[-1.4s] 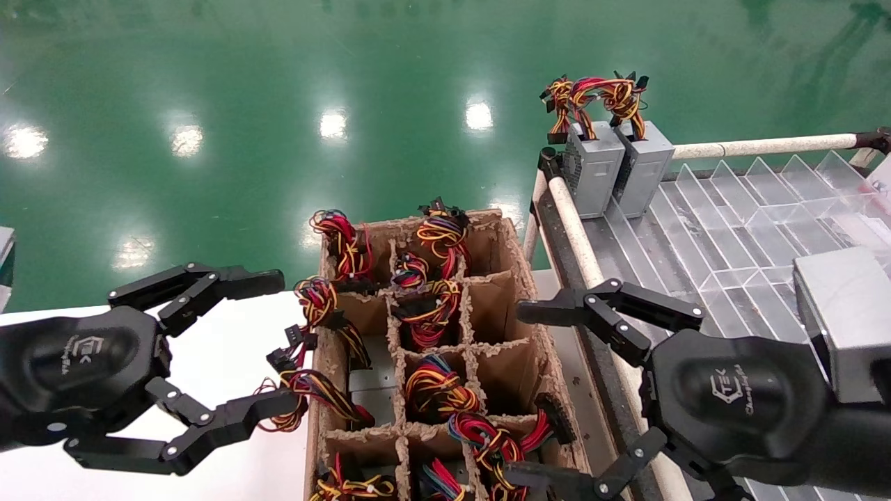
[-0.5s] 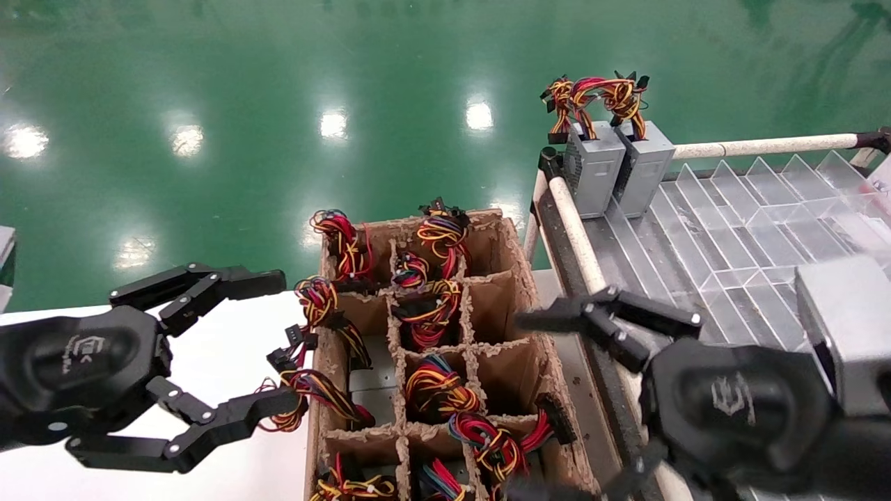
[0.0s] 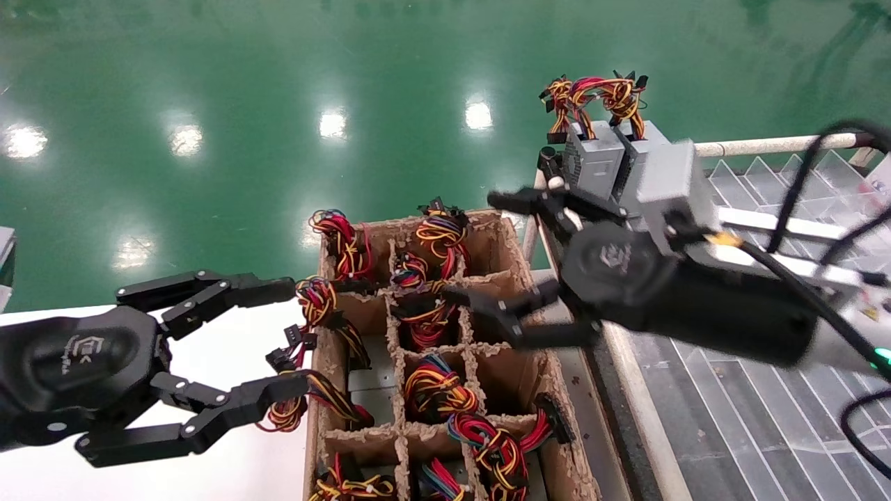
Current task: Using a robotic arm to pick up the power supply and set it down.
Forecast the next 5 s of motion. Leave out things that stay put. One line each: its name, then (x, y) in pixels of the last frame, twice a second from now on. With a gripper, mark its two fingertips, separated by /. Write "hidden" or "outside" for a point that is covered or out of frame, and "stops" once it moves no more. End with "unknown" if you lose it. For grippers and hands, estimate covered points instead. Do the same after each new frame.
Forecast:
grey power supply with cable bundle: (462, 262) (462, 262) (462, 262) (462, 262) (462, 262) (467, 256) (477, 212) (500, 136) (580, 124) (624, 141) (621, 149)
robot's left gripper: (299, 378)/(288, 281) (309, 350)/(303, 299) (311, 329)/(309, 316) stops
robot's right gripper: (475, 302)/(506, 235) (459, 254)/(494, 208) (441, 255)/(474, 215) (438, 258)/(464, 226) (445, 249)/(458, 233) (454, 223)/(459, 218) (475, 134)/(478, 129) outside outside (668, 24)/(673, 18) (653, 36)/(658, 30)

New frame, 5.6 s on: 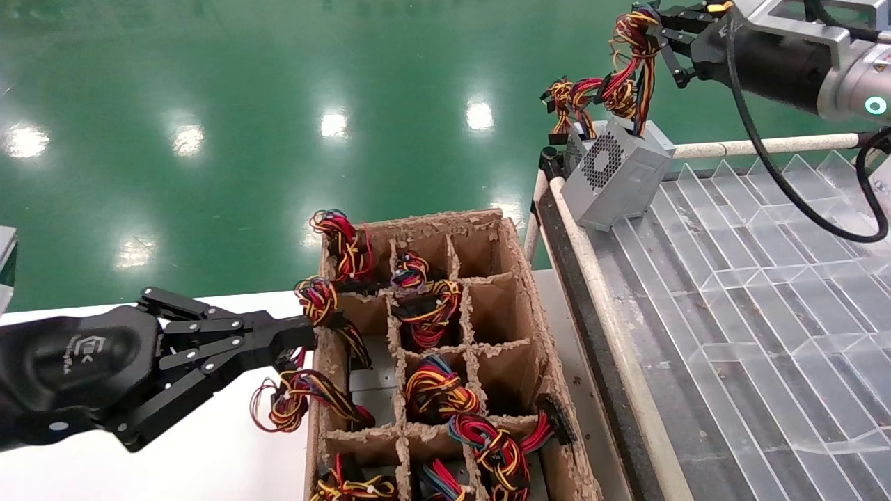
grey power supply with cable bundle: (621, 149) (625, 149) (608, 169) (595, 183) (593, 188) stops
robot's left gripper: (311, 325)/(310, 320) (311, 325)/(310, 320) (311, 325)/(310, 320) (311, 325)/(310, 320) (311, 325)/(310, 320) (311, 325)/(310, 320) (311, 325)/(310, 320) (311, 325)/(310, 320) (311, 327)/(310, 318) (310, 343)/(305, 304) (301, 373)/(291, 284)
robot's right gripper: (655, 33)/(660, 27) (659, 32)/(664, 27) (622, 69)/(626, 64) (595, 96)/(598, 91) (587, 103)/(592, 96) (578, 99)/(592, 79) (565, 116)/(595, 77) (549, 165)/(585, 114) (537, 235)/(567, 173) (532, 360)/(549, 269) outside/(541, 367)

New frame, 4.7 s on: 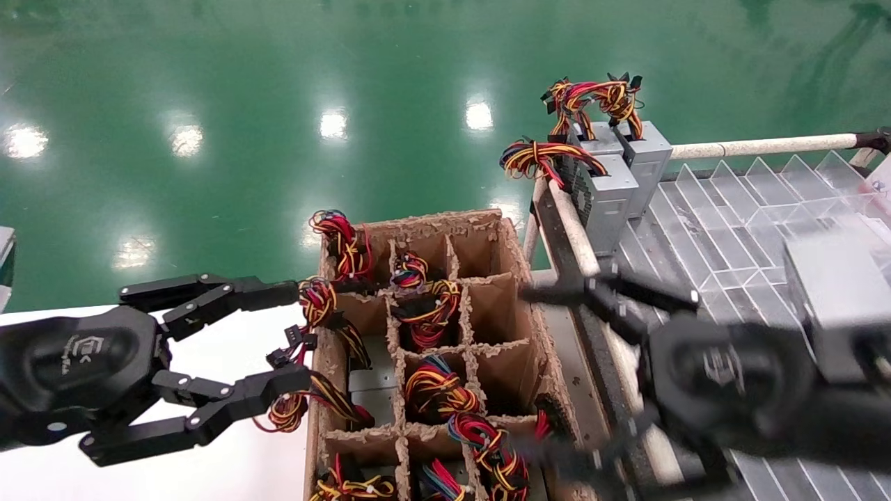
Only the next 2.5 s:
robot's left gripper: (308, 355)/(300, 295) (297, 381)/(286, 279) (291, 391)/(280, 274) stops
robot's right gripper: (536, 434)/(543, 320) outside/(541, 367) (541, 486)/(542, 354) (540, 481)/(542, 351) stops

